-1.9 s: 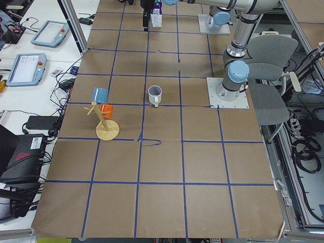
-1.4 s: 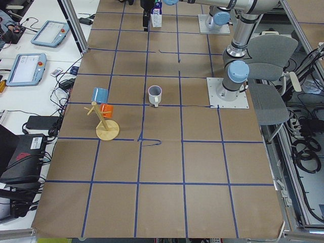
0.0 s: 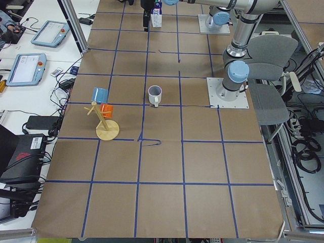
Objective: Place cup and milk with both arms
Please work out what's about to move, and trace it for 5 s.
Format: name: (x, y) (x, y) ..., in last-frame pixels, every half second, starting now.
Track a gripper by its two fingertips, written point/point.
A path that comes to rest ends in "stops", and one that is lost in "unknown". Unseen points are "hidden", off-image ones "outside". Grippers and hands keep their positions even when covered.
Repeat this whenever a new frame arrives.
white mug: (155, 96) (155, 96) (155, 96) (155, 96) (155, 96) (156, 96) (156, 96) (157, 96) (157, 95) (156, 93) (161, 80)
left gripper: (146, 31)/(146, 28) (146, 34)/(147, 31) (148, 48)/(149, 43) (149, 62)/(150, 57) (149, 79)/(151, 74) (149, 90)/(152, 86) (151, 91)/(153, 86) (152, 91)/(154, 86) (154, 90)/(155, 86) (156, 86)/(156, 84) (161, 73)/(161, 71)

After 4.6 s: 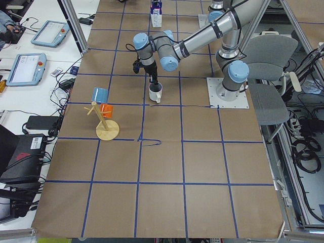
white mug: (155, 93) (162, 76) (169, 60) (175, 45) stops
blue and white milk carton: (156, 14) (156, 13) (155, 13) (154, 12) (156, 14) (158, 16) (163, 21) (169, 26) (172, 29) (173, 31) (174, 32)
left gripper: (156, 86)/(156, 84) (163, 69)/(163, 67) (169, 53)/(169, 51) (175, 39)/(175, 37) (172, 36)/(172, 33) (167, 34)/(167, 30) (159, 33)/(160, 29) (152, 32)/(152, 29) (148, 32)/(148, 28) stops
right gripper: (155, 3)/(155, 1) (154, 2)/(155, 0) (153, 1)/(154, 0) (153, 1)/(153, 0) (154, 3)/(154, 1) (156, 5)/(157, 3) (161, 10)/(162, 8) (166, 15)/(167, 13) (170, 18)/(170, 16) (170, 20)/(171, 17) (171, 22)/(171, 18)

